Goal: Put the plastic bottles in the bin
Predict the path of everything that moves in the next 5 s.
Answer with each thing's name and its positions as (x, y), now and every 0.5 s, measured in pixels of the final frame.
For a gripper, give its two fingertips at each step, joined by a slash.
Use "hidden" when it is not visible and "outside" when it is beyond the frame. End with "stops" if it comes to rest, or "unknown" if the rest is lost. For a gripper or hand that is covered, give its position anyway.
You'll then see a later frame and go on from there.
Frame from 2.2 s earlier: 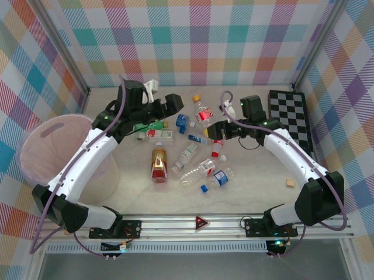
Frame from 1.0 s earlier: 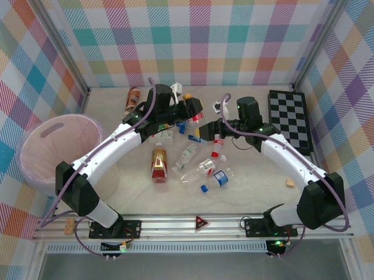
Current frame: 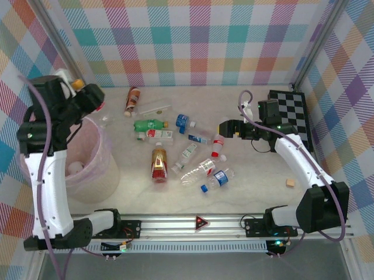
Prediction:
orange-capped bottle with red label: (93, 104) (87, 127) (80, 151) hidden hidden hidden hidden hidden hidden hidden hidden
blue-capped bottle with blue label: (218, 180) (218, 180) (218, 180) (218, 180) (218, 180) (219, 180) (223, 183) (223, 166) (219, 140) (208, 131) (203, 130)
robot's left gripper: (86, 99)/(98, 91) (70, 132)/(81, 122) (78, 156)/(89, 147) (81, 162)/(95, 149) (74, 159)/(94, 144) (64, 131)/(88, 118) (94, 130)/(116, 121) (118, 129)/(140, 125) (162, 128)/(182, 129) (191, 139)/(210, 140) (201, 137)/(211, 137)
robot's right gripper: (218, 130)/(231, 131) (219, 131)/(233, 132) (223, 133)/(239, 137) (225, 141)/(242, 149) (228, 152)/(246, 160) (218, 176)/(236, 187) (218, 175)/(232, 184) (223, 174)/(233, 180) (220, 133)/(228, 138) (202, 123)/(207, 127) (200, 122)/(205, 126)

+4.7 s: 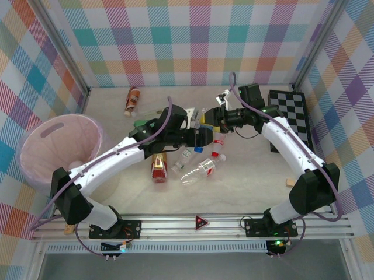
blue-capped bottle with blue label: (203, 130) (203, 129) (198, 125) (140, 103) (83, 116) (77, 136) (81, 148) hidden (85, 156) stops
red-capped bottle with red label: (220, 136) (220, 136) (220, 136) (220, 136) (220, 136) (220, 136) (220, 136) (220, 136) (220, 136) (223, 136) (227, 134)
robot's left gripper: (197, 138)/(211, 137) (201, 137)/(210, 136) (196, 135)/(206, 135) (146, 108)/(157, 106) (74, 126)/(86, 119) (76, 150)/(86, 141) (85, 163)/(94, 155) (81, 165)/(100, 149) (70, 155)/(91, 139) (64, 154)/(87, 137) (76, 145)/(95, 130)
robot's right gripper: (201, 122)/(206, 126) (200, 120)/(206, 126) (217, 109)/(225, 119) (224, 118)/(235, 126) (223, 121)/(233, 129) (222, 123)/(233, 130) (223, 127)/(235, 134) (222, 137)/(236, 144) (217, 145)/(230, 151) (217, 145)/(227, 149) (222, 144)/(229, 146)

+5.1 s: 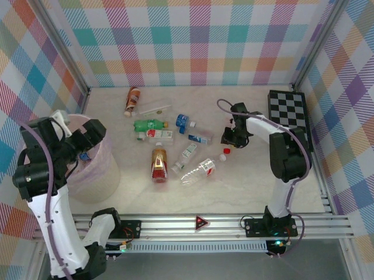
red-capped bottle with red label: (228, 133) (222, 128) (215, 125) (210, 123) (208, 123) (178, 110) (107, 110) (83, 122) (74, 137) (82, 150) (85, 159)
robot's left gripper: (82, 140)/(101, 126) (139, 120)/(161, 116) (190, 120)/(208, 118) (208, 122)/(220, 120) (208, 121)/(216, 120) (187, 110)/(196, 109) (99, 106)/(107, 101) (69, 119)/(75, 113) (70, 137)/(76, 132) (81, 157)/(90, 149) (74, 158)/(92, 142)
robot's right gripper: (224, 144)/(229, 145) (225, 137)/(230, 137) (211, 143)/(212, 142) (207, 141)/(207, 141) (206, 141)/(209, 139) (221, 134)/(228, 134) (221, 135)/(231, 137) stops

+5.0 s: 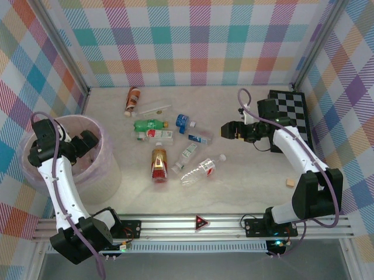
large white-capped clear bottle with red and white label: (202, 170) (202, 170) (202, 170) (202, 170) (202, 171) (206, 166) (207, 151) (201, 149) (201, 148) (167, 135) (126, 119)
robot's left gripper: (74, 157)/(92, 141) (60, 140)/(83, 125) (85, 126)/(109, 117) (138, 124)/(162, 127) (148, 135)/(171, 139) (155, 140)/(177, 144) (181, 142)/(200, 148) (194, 144)/(212, 149) (200, 144)/(210, 147) (198, 145)/(208, 148) (161, 109)/(171, 109)
robot's right gripper: (220, 134)/(234, 137) (221, 144)/(237, 151) (215, 155)/(229, 168) (208, 156)/(220, 170) (210, 160)/(218, 171) (212, 158)/(219, 166) (207, 131)/(216, 133) (198, 131)/(206, 132) (199, 128)/(208, 130) (217, 117)/(230, 123) (223, 123)/(237, 129)

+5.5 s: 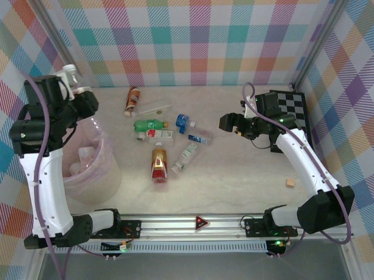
large white-capped clear bottle with red and white label: (84, 103) (73, 137) (77, 151) (82, 146) (84, 151) (81, 156) stops
small blue-capped bottle with blue and pink label: (196, 137) (196, 137) (196, 137) (196, 137) (196, 137) (196, 137) (196, 136) (199, 133) (208, 128) (214, 123) (210, 119)
robot's left gripper: (80, 103)/(91, 99) (62, 132)/(71, 125) (76, 151)/(85, 145) (77, 155)/(94, 144) (68, 148)/(90, 133) (65, 143)/(88, 128) (71, 138)/(93, 124) (83, 133)/(101, 119) (119, 122)/(136, 114) (177, 119)/(195, 114) (205, 122)/(220, 116)
robot's right gripper: (220, 126)/(234, 131) (218, 126)/(233, 130) (218, 126)/(233, 130) (218, 129)/(233, 131) (214, 131)/(229, 126) (202, 138)/(212, 128) (201, 142)/(209, 133) (205, 142)/(211, 135) (218, 137)/(226, 132) (218, 137)/(225, 134) (208, 135)/(215, 131)

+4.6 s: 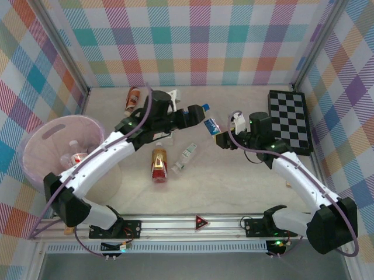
small blue-capped bottle with blue and pink label: (213, 123) (209, 118) (209, 117) (201, 112) (150, 102) (88, 108) (79, 129) (78, 147) (84, 157) (87, 154) hidden
robot's left gripper: (185, 119)/(203, 114) (207, 122)/(220, 115) (210, 120)/(219, 116) (207, 115)/(215, 112) (151, 97)/(161, 93) (84, 110)/(93, 103) (66, 129)/(75, 120) (74, 151)/(83, 143) (82, 161)/(91, 153) (78, 163)/(97, 148) (64, 150)/(86, 134)
robot's right gripper: (215, 137)/(222, 134) (208, 133)/(214, 129) (207, 134)/(217, 127) (211, 140)/(227, 128) (211, 143)/(226, 133) (210, 143)/(225, 133) (209, 143)/(224, 134) (208, 141)/(224, 133) (208, 138)/(225, 132) (206, 139)/(224, 139) (193, 142)/(212, 150)

